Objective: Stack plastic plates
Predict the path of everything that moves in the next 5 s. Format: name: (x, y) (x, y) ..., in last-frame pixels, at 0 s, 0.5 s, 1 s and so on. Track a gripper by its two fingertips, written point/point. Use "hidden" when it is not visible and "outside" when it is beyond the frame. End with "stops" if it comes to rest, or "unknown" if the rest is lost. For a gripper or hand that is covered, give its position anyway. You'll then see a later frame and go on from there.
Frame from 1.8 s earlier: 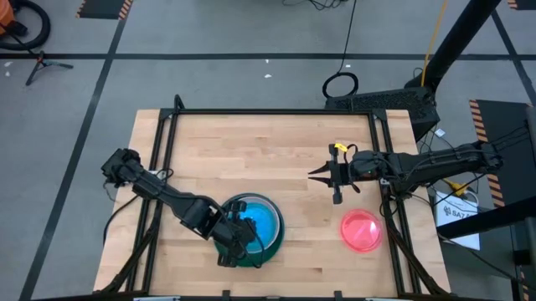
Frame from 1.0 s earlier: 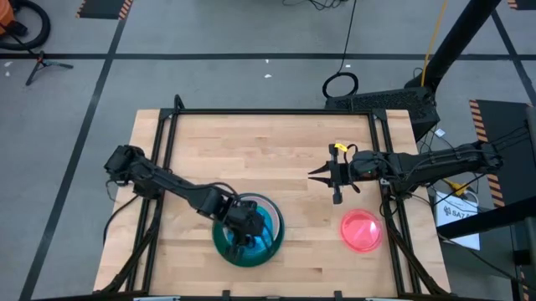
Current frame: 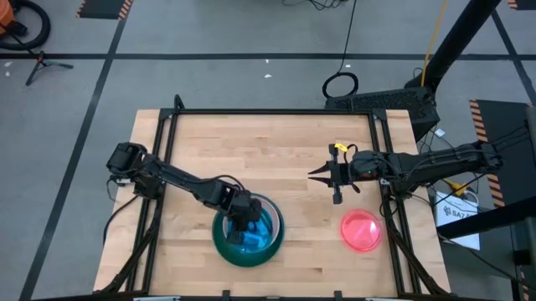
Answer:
translucent pink plate: (361, 231) (361, 231) (361, 231) (361, 231) (361, 231) (361, 231) (361, 231) (361, 231) (343, 226) (314, 219) (284, 212)
robot's left gripper: (249, 222)/(248, 228) (251, 223)/(249, 228) (251, 220)/(250, 226) (247, 208)/(246, 214) (250, 194)/(249, 200) (242, 189)/(241, 195) (231, 185)/(231, 191) (229, 187)/(229, 193) stops
robot's right gripper: (308, 177)/(308, 174) (308, 177)/(308, 174) (309, 177)/(309, 174) (309, 177)/(309, 174) (305, 192)/(305, 189) (301, 220)/(302, 217) (339, 242)/(341, 239) (341, 238)/(346, 233) (341, 233)/(342, 232) (328, 219)/(328, 219) (294, 227)/(294, 227)

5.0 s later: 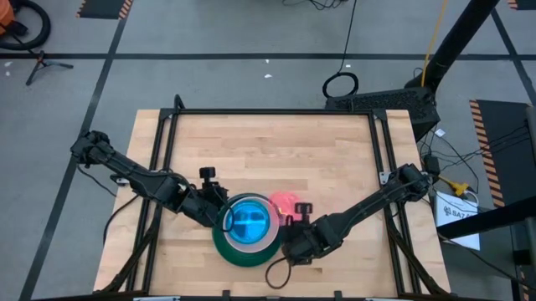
translucent pink plate: (284, 212) (270, 215) (256, 219) (249, 220) stops
robot's left gripper: (228, 191)/(229, 197) (228, 191)/(229, 197) (228, 191)/(229, 197) (228, 190)/(229, 196) (221, 189)/(222, 195) (214, 175)/(215, 182) (206, 167)/(206, 173) (204, 165)/(204, 171) (209, 171)/(209, 176) stops
robot's right gripper: (294, 227)/(294, 227) (273, 236)/(273, 236) (271, 234)/(269, 228) (277, 226)/(275, 220) (299, 199)/(299, 194) (321, 187)/(321, 182) (335, 179)/(335, 174) (341, 172)/(342, 167) stops

